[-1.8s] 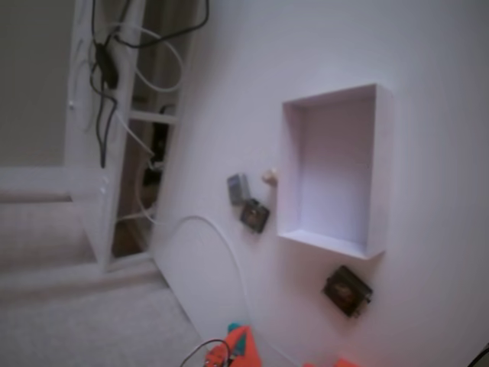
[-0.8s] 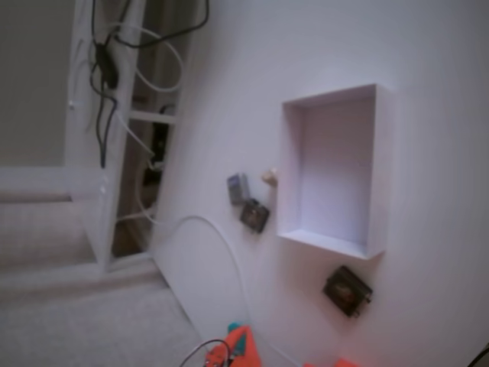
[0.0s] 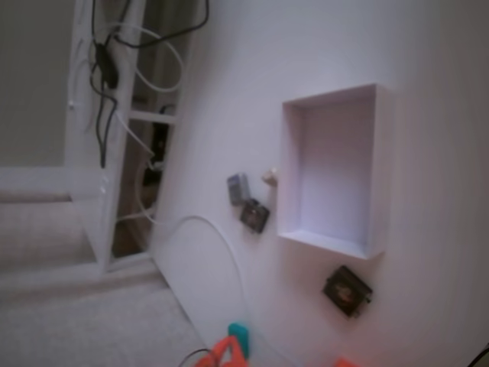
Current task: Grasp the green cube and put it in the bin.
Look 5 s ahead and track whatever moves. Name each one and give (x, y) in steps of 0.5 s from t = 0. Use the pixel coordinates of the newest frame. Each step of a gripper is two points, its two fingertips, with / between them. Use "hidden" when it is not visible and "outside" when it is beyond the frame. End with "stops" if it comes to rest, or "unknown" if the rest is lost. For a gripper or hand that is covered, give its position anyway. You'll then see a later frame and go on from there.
orange robot gripper: (231, 336)/(235, 337) outside outside (151, 349)/(206, 361) (149, 348)/(199, 356) (179, 350)/(213, 359) (207, 343)/(231, 358) (219, 335)/(243, 352) (227, 332)/(252, 347) (228, 332)/(255, 345) (231, 333)/(254, 343)

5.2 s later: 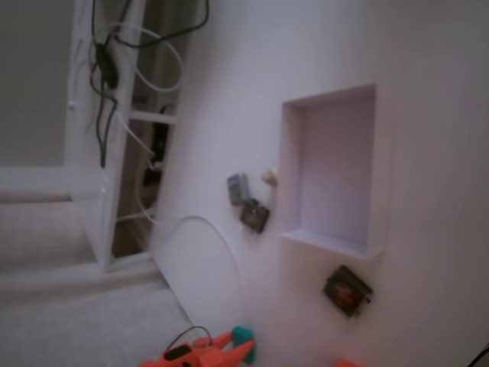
teal green box: (244, 345) (244, 345) (221, 325) (197, 306) (190, 280) (246, 228) (300, 187) (313, 185) (352, 154) stops
orange robot gripper: (232, 333)/(254, 342) (232, 333)/(254, 342) (209, 313)/(232, 323) (186, 293)/(209, 305) (180, 265)/(203, 282) (242, 208)/(258, 241) (300, 161)/(311, 208) (310, 156)/(319, 207) (221, 93)/(303, 195) (183, 193)/(272, 245) (144, 294)/(241, 296)

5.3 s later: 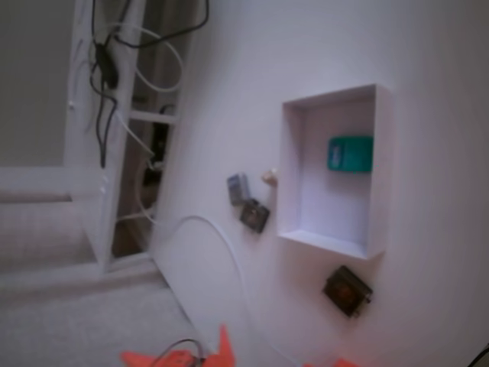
orange robot gripper: (121, 354)/(223, 326) (150, 344)/(244, 324) (190, 326)/(248, 324) (230, 323)/(249, 325) (245, 326)/(249, 326) stops

